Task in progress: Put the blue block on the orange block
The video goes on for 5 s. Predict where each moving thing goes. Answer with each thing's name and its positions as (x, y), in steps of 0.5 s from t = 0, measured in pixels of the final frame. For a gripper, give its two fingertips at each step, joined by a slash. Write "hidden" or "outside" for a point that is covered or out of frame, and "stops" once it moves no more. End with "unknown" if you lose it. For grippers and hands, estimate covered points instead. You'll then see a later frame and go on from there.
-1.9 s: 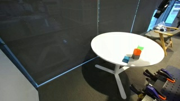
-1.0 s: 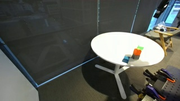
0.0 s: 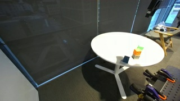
gripper: (151, 17)/(147, 18) (149, 19)/(141, 21) (146, 25)/(138, 27) (142, 32)/(134, 34) (138, 37)/(131, 39) (136, 39)/(131, 42) (136, 39)/(131, 42) (136, 41)/(130, 44) (137, 42)/(132, 46) (137, 46)/(133, 50) (134, 50)/(130, 54)

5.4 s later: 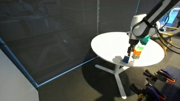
gripper: (132, 52)/(129, 56) (133, 52)/(129, 55) (133, 53)/(130, 56) (132, 53)/(129, 57) (131, 54)/(128, 58) (131, 54)/(128, 58) (130, 54)/(127, 59) (130, 56)/(127, 60) (130, 57)/(127, 61) (129, 59)/(127, 61) (129, 58)/(127, 61)

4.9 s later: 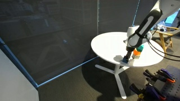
blue block: (126, 59) (127, 57) (128, 54) (130, 51) (134, 49) (137, 48) (138, 47) (139, 46) (139, 46) (139, 47) (139, 48)
gripper: (129, 58)/(127, 61) (130, 57)/(128, 60) (131, 53)/(129, 56) (133, 50)/(132, 53) (138, 48)/(136, 50) (141, 47)/(138, 49) (143, 48)/(138, 49) stops

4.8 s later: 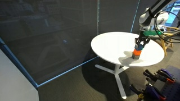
gripper: (143, 48)/(138, 48) (144, 47)/(137, 48) (145, 47)/(136, 47) (144, 46)/(135, 46) (142, 44)/(134, 44) (141, 44)/(133, 45) (141, 44)/(134, 45) (140, 42)/(133, 43) (140, 39)/(132, 39) (137, 36)/(130, 37) (132, 33)/(126, 35)

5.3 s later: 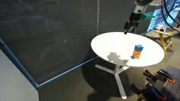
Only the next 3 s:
gripper: (132, 33)/(126, 34) (136, 31)/(130, 32) (140, 28)/(134, 29) (140, 26)/(134, 27) (137, 27)/(131, 29) (134, 28)/(128, 30) (133, 28)/(127, 31)

